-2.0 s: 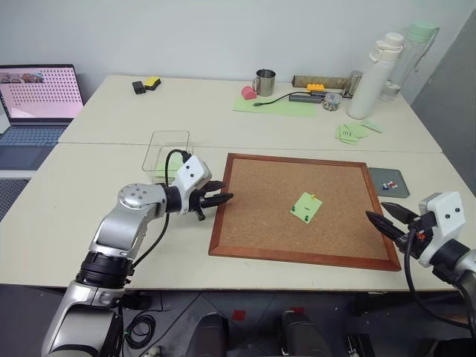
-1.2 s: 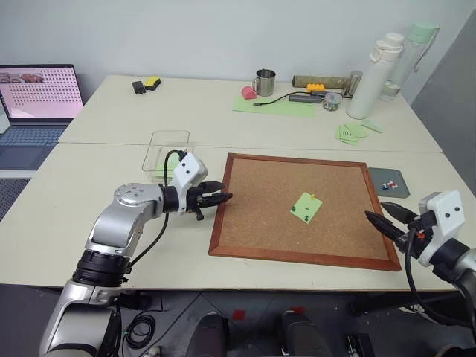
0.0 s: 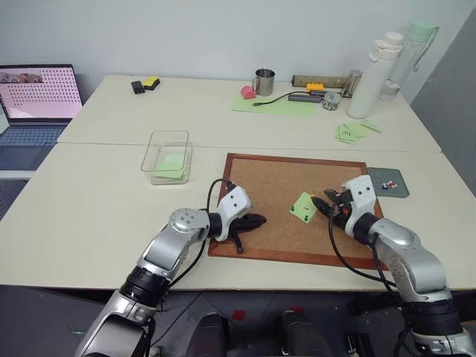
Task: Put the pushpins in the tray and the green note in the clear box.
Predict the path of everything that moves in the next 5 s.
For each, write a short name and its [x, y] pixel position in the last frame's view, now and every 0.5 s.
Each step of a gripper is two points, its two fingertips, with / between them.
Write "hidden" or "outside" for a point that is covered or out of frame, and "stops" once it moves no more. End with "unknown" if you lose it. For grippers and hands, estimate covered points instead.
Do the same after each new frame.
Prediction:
yellow pushpin: [313, 196] hidden hidden hidden hidden hidden [376, 181] [378, 181] [378, 182] [379, 182] hidden
right gripper: [311, 197]/[324, 191] [308, 195]/[315, 191] [312, 192]/[316, 190] [343, 184]/[347, 182] [374, 176]/[378, 174] [381, 173]/[385, 171] [377, 170]/[381, 167] [327, 206]/[336, 196] [300, 220]/[308, 211] [294, 219]/[298, 213] [307, 193]/[310, 190]

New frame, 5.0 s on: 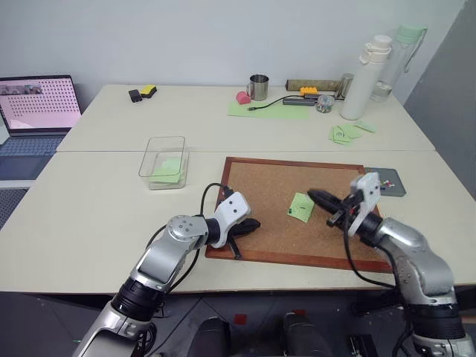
green paper note: [301, 208] [300, 207] [298, 207] [299, 207] [299, 207] [300, 203] [304, 194] [303, 184] [283, 178] [274, 177] [275, 177]
left gripper: [260, 225]/[257, 222] [260, 225]/[257, 222] [257, 225]/[254, 222] [257, 225]/[254, 222] [257, 225]/[254, 222] [260, 220]/[256, 216] [265, 205]/[259, 202] [274, 178]/[269, 177] [288, 180]/[283, 179] [292, 178]/[286, 177] [286, 180]/[282, 178]
right gripper: [307, 193]/[310, 190] [382, 168]/[385, 165] [378, 169]/[382, 166] [318, 187]/[332, 178] [276, 210]/[287, 199] [278, 209]/[286, 201] [284, 203]/[289, 197] [286, 200]/[287, 196] [266, 202]/[268, 196] [259, 204]/[261, 196] [260, 205]/[262, 198]

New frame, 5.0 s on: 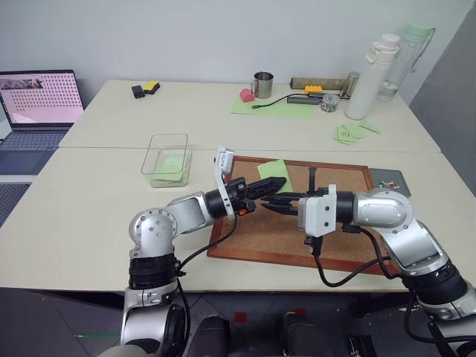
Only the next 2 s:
green paper note: [275, 177] [273, 182] [315, 191] [312, 205] [265, 153]
left gripper: [286, 180]/[282, 178] [284, 182]/[279, 181] [325, 198]/[321, 196] [318, 210]/[313, 209] [272, 157]/[266, 156]
right gripper: [260, 205]/[262, 198] [288, 178]/[290, 172] [376, 171]/[380, 168] [377, 169]/[381, 166] [350, 158]/[362, 152]

